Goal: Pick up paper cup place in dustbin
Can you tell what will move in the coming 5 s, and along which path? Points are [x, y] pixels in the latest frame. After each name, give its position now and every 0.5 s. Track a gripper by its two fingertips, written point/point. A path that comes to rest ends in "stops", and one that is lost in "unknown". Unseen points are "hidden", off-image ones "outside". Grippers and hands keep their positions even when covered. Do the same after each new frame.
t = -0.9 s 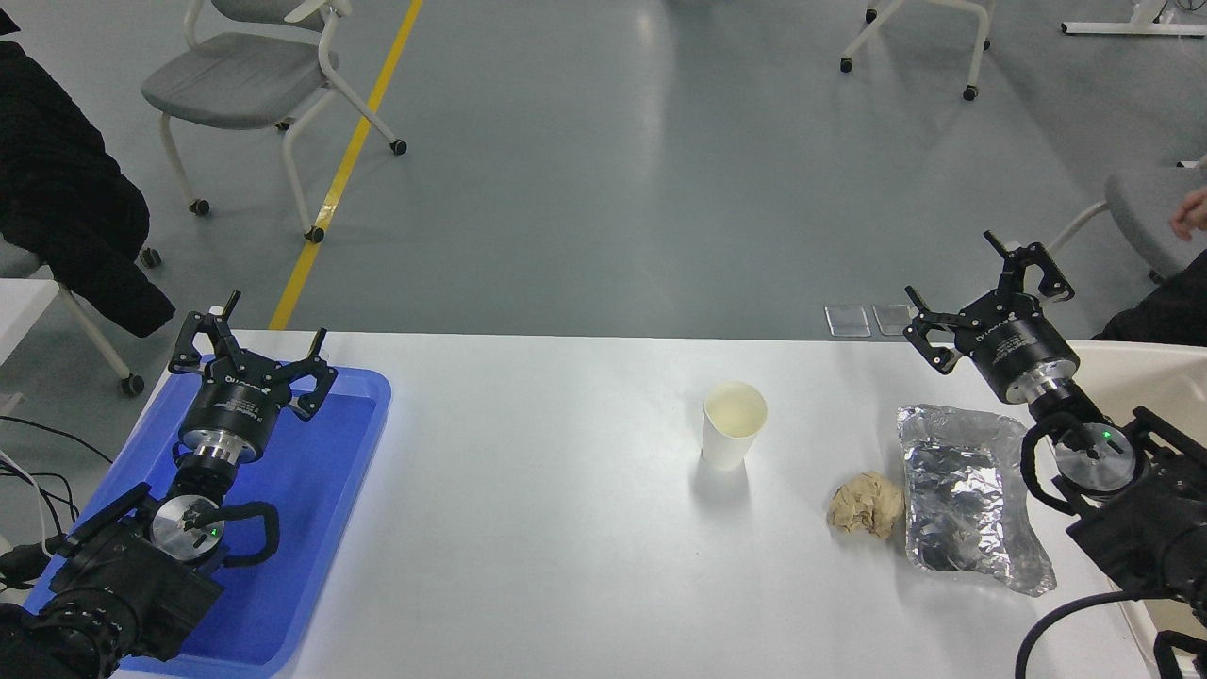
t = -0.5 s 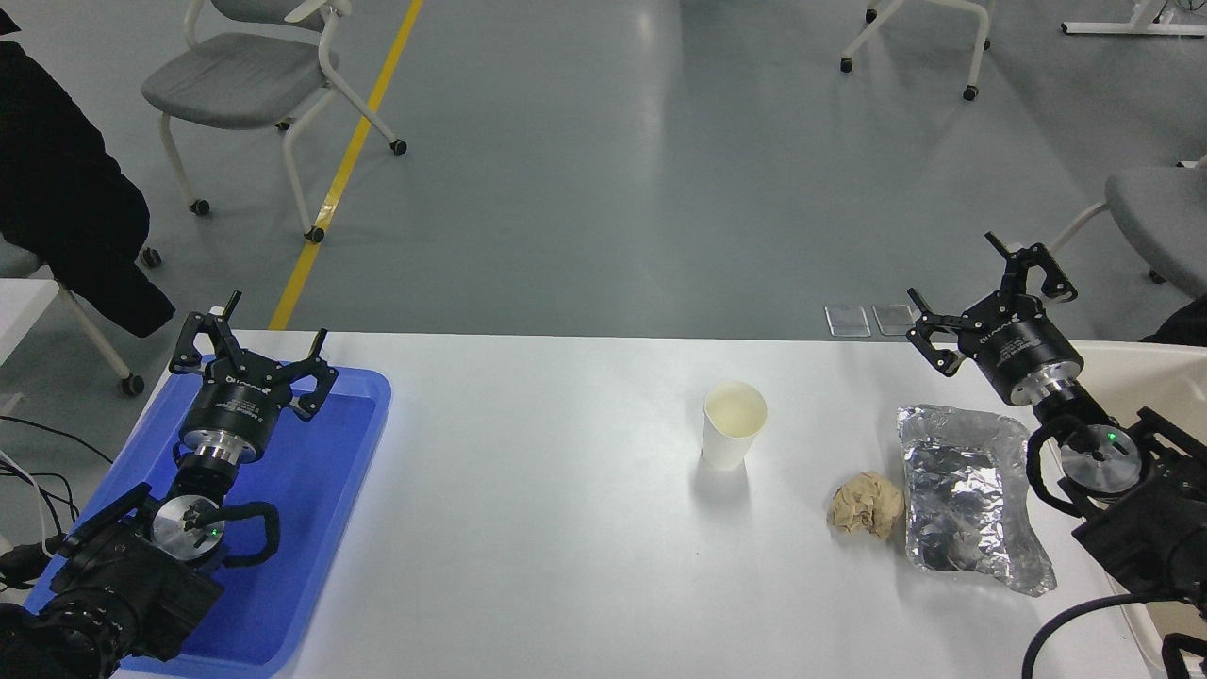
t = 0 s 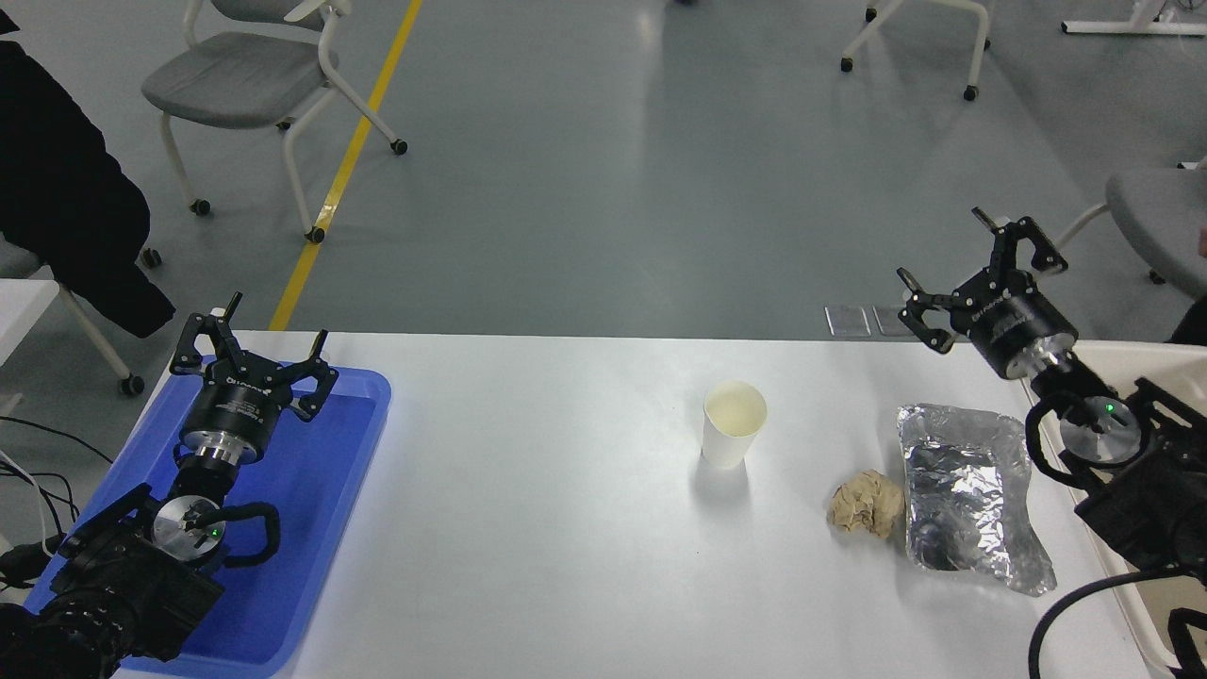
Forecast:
white paper cup: [732, 426] [732, 426] [732, 426] [732, 426] [732, 426] [732, 426] [732, 426] [732, 426] [732, 426] [736, 423] [761, 398]
robot's right gripper: [967, 203]/[901, 262] [910, 162]/[902, 242] [873, 295]/[935, 329] [925, 385]/[1011, 371] [914, 388]/[1012, 382] [896, 385]/[995, 381] [787, 339]/[869, 338] [729, 367]/[797, 373] [746, 416]/[781, 420] [757, 424]/[757, 424] [795, 389]/[795, 389]

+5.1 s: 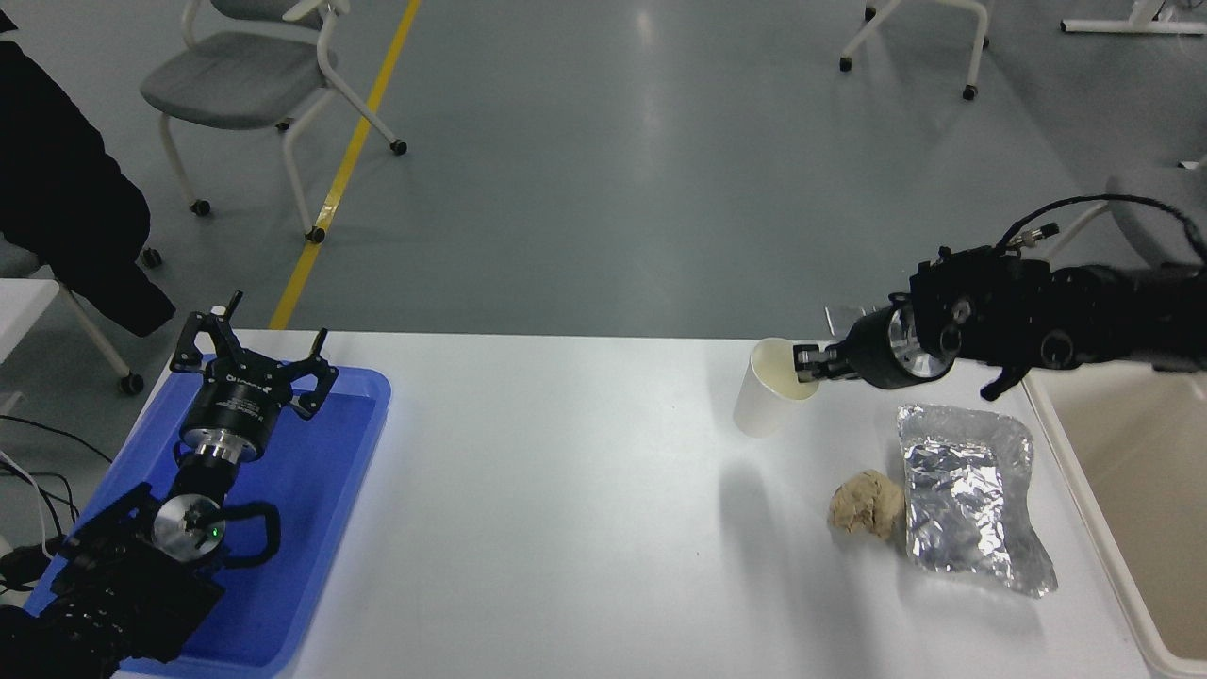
white paper cup: [773, 387] [850, 303] [917, 291] hidden hidden [1200, 453] [1203, 456] [1187, 468] [1124, 536] hidden hidden
robot's right gripper: [810, 371]/[810, 371] [893, 283]/[893, 283] [1002, 263]/[1002, 263] outside outside outside outside outside outside [1179, 387]/outside [1048, 357]/[1137, 365]

